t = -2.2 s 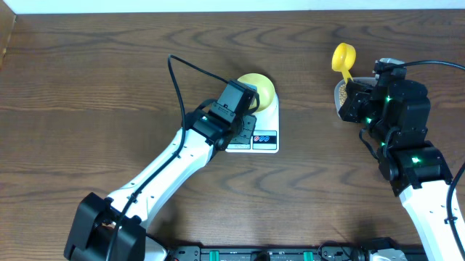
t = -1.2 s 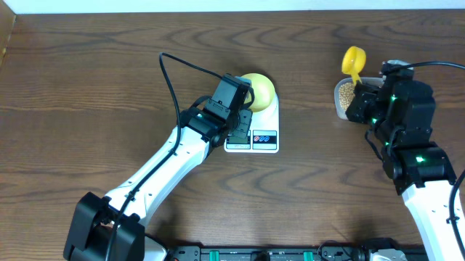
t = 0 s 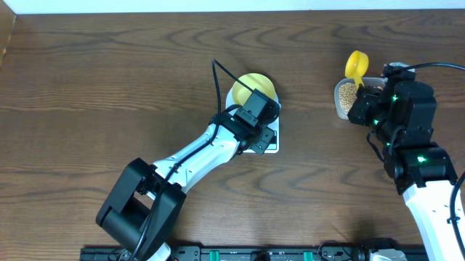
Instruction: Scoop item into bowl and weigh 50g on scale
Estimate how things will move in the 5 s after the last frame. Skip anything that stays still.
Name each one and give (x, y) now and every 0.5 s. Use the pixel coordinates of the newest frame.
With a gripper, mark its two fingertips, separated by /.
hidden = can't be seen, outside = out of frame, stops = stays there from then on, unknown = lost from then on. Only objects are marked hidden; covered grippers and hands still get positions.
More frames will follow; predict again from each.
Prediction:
yellow measuring scoop: (357, 69) (358, 67) (358, 67) (358, 67) (358, 67) (358, 67) (358, 67) (358, 67) (364, 71) (377, 78) (400, 86)
robot's left gripper: (260, 134)/(261, 135) (259, 138)/(260, 138) (259, 139)/(260, 140) (258, 138)/(258, 138) (256, 138)/(257, 139) (257, 138)/(258, 138) (257, 138)/(258, 139) (256, 133)/(259, 135) (194, 99)/(208, 99) (166, 105)/(201, 102) (166, 105)/(201, 102)
robot's right gripper: (361, 89)/(361, 89) (361, 88)/(361, 88) (361, 88)/(361, 88) (361, 88)/(361, 88) (361, 88)/(361, 88) (361, 88)/(361, 88) (361, 88)/(361, 88) (362, 88)/(362, 88) (365, 87)/(365, 87) (380, 101)/(380, 101) (400, 103)/(400, 103)

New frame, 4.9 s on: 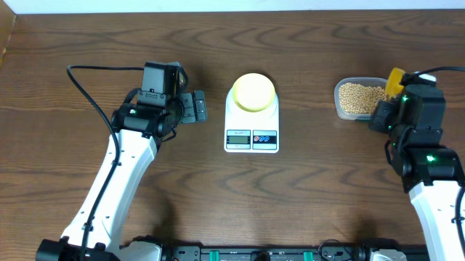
yellow measuring scoop: (394, 85) (415, 84) (405, 70) (393, 59) (388, 56) stops
robot's left gripper: (166, 105)/(201, 102) (166, 105)/(201, 102) (166, 106)/(201, 102) (169, 103)/(204, 99) (206, 98)/(213, 96) (250, 118)/(252, 118) (259, 135)/(260, 135) (257, 137)/(258, 137) stops
robot's right gripper: (394, 102)/(394, 102) (416, 104)/(416, 104) (403, 85)/(403, 85) (396, 77)/(396, 77) (391, 79)/(391, 79) stops

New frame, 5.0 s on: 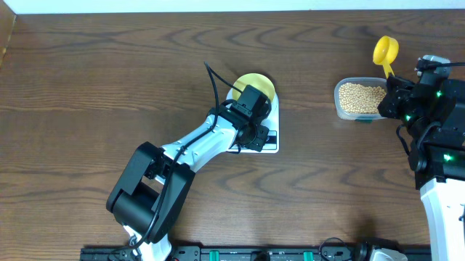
robot's left gripper: (256, 139)/(257, 140) (257, 138)/(258, 138) (257, 138)/(258, 138) (241, 109)/(254, 113) (208, 106)/(219, 106) (233, 115)/(234, 115) (257, 141)/(259, 142) (258, 137)/(259, 137) stops

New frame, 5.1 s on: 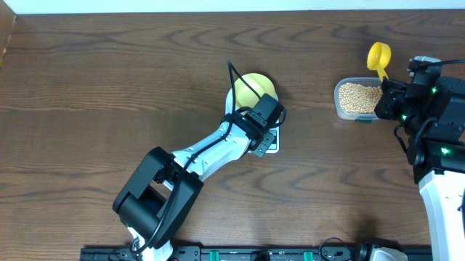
yellow measuring scoop: (379, 62) (379, 64) (378, 65) (377, 67) (374, 67) (374, 70) (383, 73) (394, 76) (390, 85) (383, 100) (384, 98)
robot's left gripper: (255, 138)/(256, 139) (255, 139)/(256, 139) (256, 139)/(257, 139) (254, 142)/(255, 142) (234, 104)/(235, 105) (153, 107)/(189, 102) (150, 108)/(186, 102) (150, 108)/(186, 102) (150, 108)/(186, 102) (150, 108)/(186, 102) (150, 103)/(186, 97)
robot's right gripper: (385, 82)/(385, 82) (384, 84)/(384, 84) (384, 84)/(384, 84) (383, 87)/(383, 87) (380, 87)/(380, 87) (378, 89)/(378, 89) (389, 92)/(389, 92) (396, 94)/(396, 94) (394, 98)/(394, 98) (386, 112)/(386, 112) (386, 110)/(386, 110)

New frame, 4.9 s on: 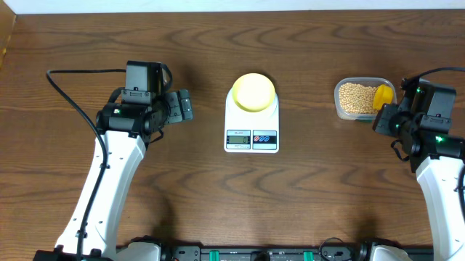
yellow measuring scoop: (383, 99) (384, 96) (385, 96) (385, 94) (385, 94) (385, 94) (384, 94) (382, 94) (379, 95) (368, 97) (365, 98)
robot's left gripper: (150, 107)/(186, 102) (177, 125)/(210, 125) (185, 139)/(215, 149) (187, 136)/(216, 147) (188, 135)/(216, 146) (190, 134)/(218, 145) (191, 129)/(219, 141) (188, 127)/(217, 140) stops
robot's right gripper: (386, 112)/(386, 112) (387, 109)/(387, 109) (387, 109)/(387, 109) (388, 106)/(388, 106) (388, 106)/(388, 106) (387, 107)/(387, 107) (387, 107)/(387, 107) (388, 106)/(388, 106) (380, 109)/(380, 109) (367, 113)/(367, 113) (367, 112)/(367, 112)

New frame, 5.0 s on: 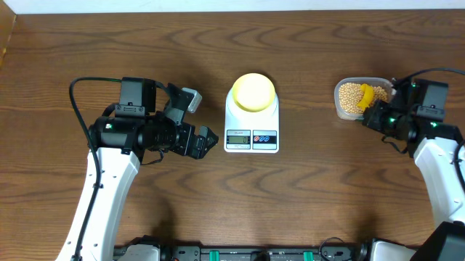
yellow measuring scoop: (365, 98) (366, 97) (375, 97) (377, 92) (371, 85) (335, 68) (294, 63) (268, 65) (263, 70) (264, 76) (264, 81)
robot's right gripper: (367, 112)/(367, 112) (372, 111)/(372, 111) (383, 111)/(383, 111) (397, 110)/(397, 110) (388, 104)/(388, 104) (350, 84)/(350, 84) (307, 78)/(308, 79) (282, 80)/(282, 80) (281, 90)/(281, 90) (284, 99)/(284, 99) (281, 97)/(281, 97)

